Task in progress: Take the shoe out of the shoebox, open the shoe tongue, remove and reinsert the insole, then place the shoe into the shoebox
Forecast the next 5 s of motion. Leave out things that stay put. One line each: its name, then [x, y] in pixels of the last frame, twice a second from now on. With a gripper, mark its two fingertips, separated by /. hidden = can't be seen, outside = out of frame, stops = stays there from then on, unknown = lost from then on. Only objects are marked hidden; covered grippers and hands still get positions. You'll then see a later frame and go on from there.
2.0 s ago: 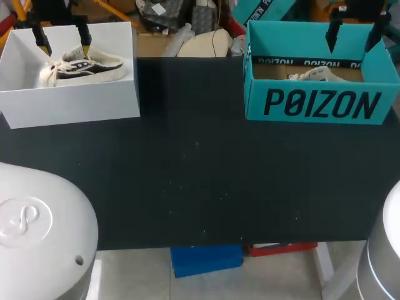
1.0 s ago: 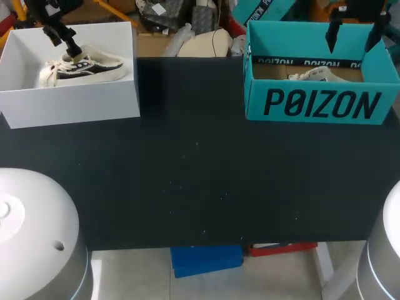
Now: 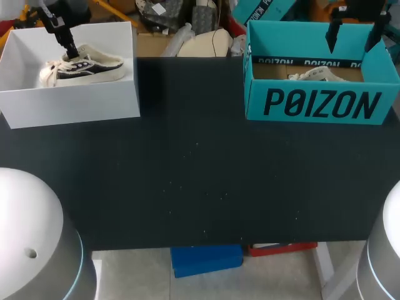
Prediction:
black and white canvas sneaker: [83, 69] [83, 69] [83, 69] [83, 67] [80, 55] [82, 42] [117, 55] [157, 107] [178, 146] [186, 158] [189, 159]
robot's left gripper: [73, 49]/[78, 61] [83, 55]/[86, 64] [88, 70]/[91, 77] [92, 76]/[93, 78] [92, 63]/[93, 64] [91, 44]/[92, 45] [122, 56]/[122, 57] [173, 111]/[173, 112] [188, 156]/[188, 157] [197, 166]/[197, 167] [210, 160]/[210, 177]

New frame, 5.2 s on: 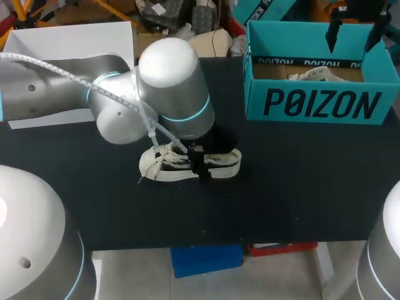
robot's left gripper: [213, 153]/[211, 179] [179, 132]/[178, 161] [137, 129]/[135, 157] [129, 129]/[127, 158] stops
robot's right gripper: [332, 51]/[363, 51] [332, 51]/[363, 51] [332, 51]/[363, 51] [332, 51]/[363, 51] [309, 50]/[339, 48] [263, 83]/[288, 71] [250, 98]/[270, 81] [236, 118]/[243, 93] [238, 137]/[242, 109] [239, 155]/[240, 127] [234, 161]/[232, 135]

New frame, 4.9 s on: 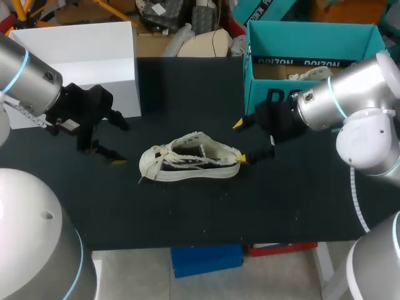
robot's left gripper: [129, 129]/[127, 158] [129, 130]/[127, 158] [129, 130]/[127, 158] [129, 130]/[127, 159] [129, 130]/[127, 158] [133, 129]/[132, 159] [147, 132]/[161, 156] [151, 131]/[167, 151] [154, 133]/[181, 144] [153, 135]/[186, 136] [166, 133]/[200, 137]
robot's right gripper: [236, 160]/[234, 133] [229, 168]/[226, 142] [223, 172]/[221, 147] [221, 174]/[219, 150] [219, 175]/[218, 153] stops

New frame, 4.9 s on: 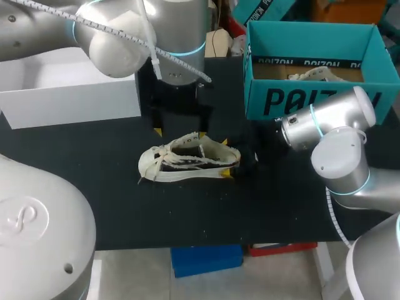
robot's left gripper: [162, 132]/[196, 135] [180, 140]/[212, 146] [182, 146]/[211, 155] [171, 149]/[199, 159] [178, 150]/[193, 155] [188, 152]/[189, 152] [182, 143]/[183, 144] [164, 146]/[164, 146] [146, 149]/[160, 151] [125, 152]/[156, 154] [118, 164]/[149, 164]

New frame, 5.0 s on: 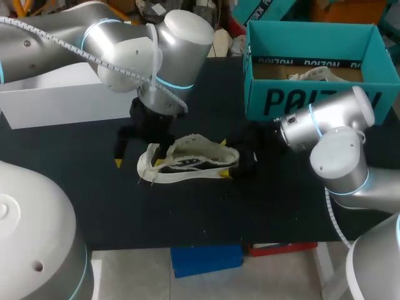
robot's left gripper: [118, 164]/[149, 164] [130, 152]/[162, 154] [159, 135]/[175, 137] [181, 136]/[181, 136] [182, 136]/[182, 136] [186, 138]/[186, 138] [191, 136]/[191, 136] [192, 136]/[192, 136] [198, 145]/[198, 145] [197, 156]/[197, 156] [200, 167]/[200, 167]

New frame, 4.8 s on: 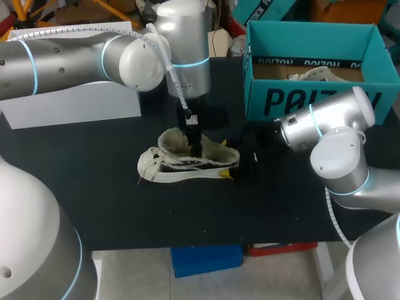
robot's left gripper: [200, 163]/[200, 163] [202, 171]/[202, 171] [202, 173]/[202, 173] [201, 169]/[201, 176] [197, 168]/[198, 175] [192, 164]/[193, 173] [188, 152]/[190, 162] [189, 160]/[189, 162] [196, 160]/[197, 161] [197, 158]/[198, 159] [203, 161]/[204, 164]

